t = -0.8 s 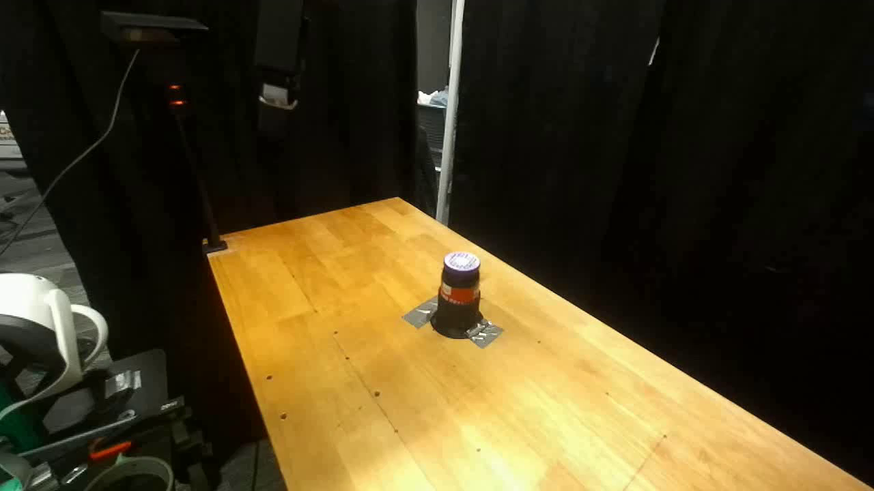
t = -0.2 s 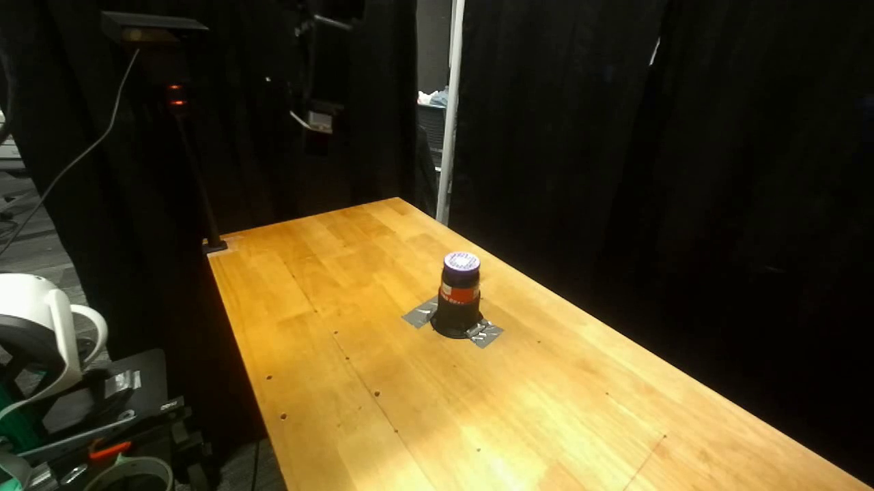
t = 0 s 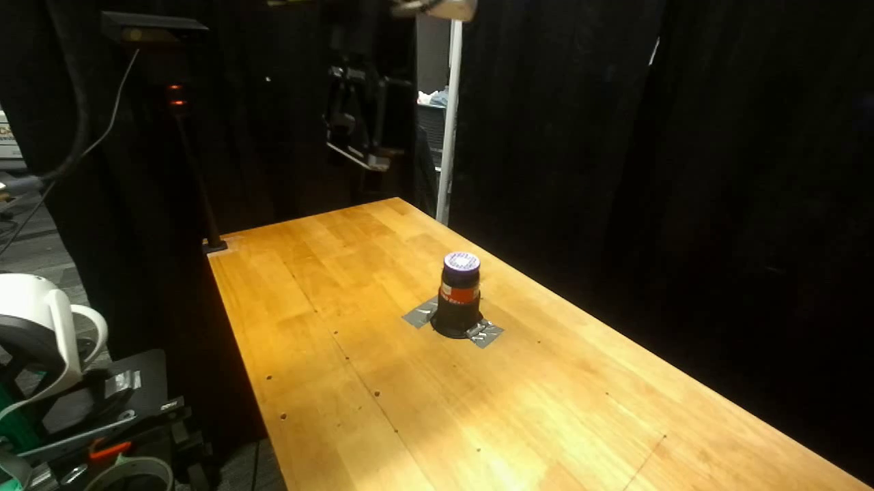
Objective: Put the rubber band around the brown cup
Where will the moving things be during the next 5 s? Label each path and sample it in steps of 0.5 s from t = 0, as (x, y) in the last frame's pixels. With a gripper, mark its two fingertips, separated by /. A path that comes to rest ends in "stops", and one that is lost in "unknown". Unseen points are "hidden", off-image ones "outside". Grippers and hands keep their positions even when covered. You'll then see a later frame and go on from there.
pale rubber band: (354, 157) (428, 219) (464, 239) (475, 242) (469, 257) (461, 268) (459, 276) (458, 284) stops
gripper: (372, 192)/(340, 169) (449, 249)/(406, 225) (483, 263)/(443, 241) (495, 265)/(457, 245) (486, 280)/(449, 257) (478, 293)/(439, 269) (476, 301)/(435, 278) (467, 304)/(439, 289) (463, 302)/(458, 300) (453, 310)/(447, 308) (429, 306)/(423, 304)

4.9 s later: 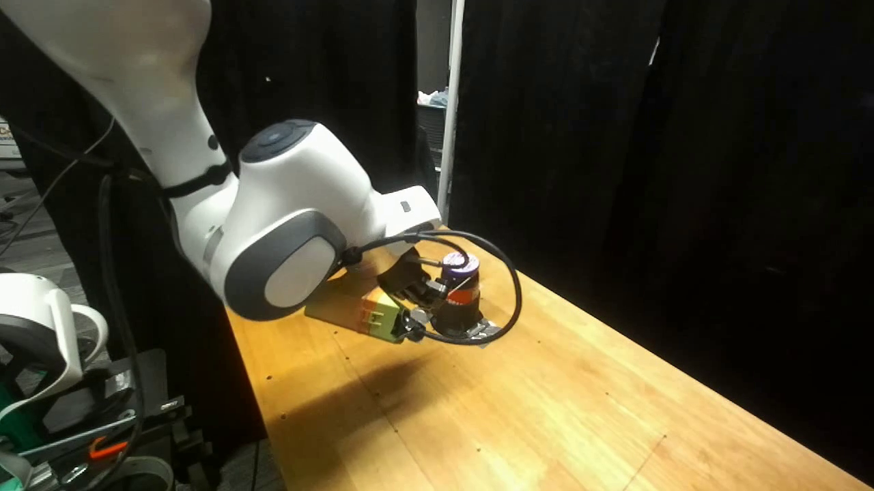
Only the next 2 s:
gripper: (434, 307)/(428, 306) (434, 296)/(428, 295) (442, 279)/(437, 278) (461, 287)/(448, 285) (500, 334)/(456, 320)

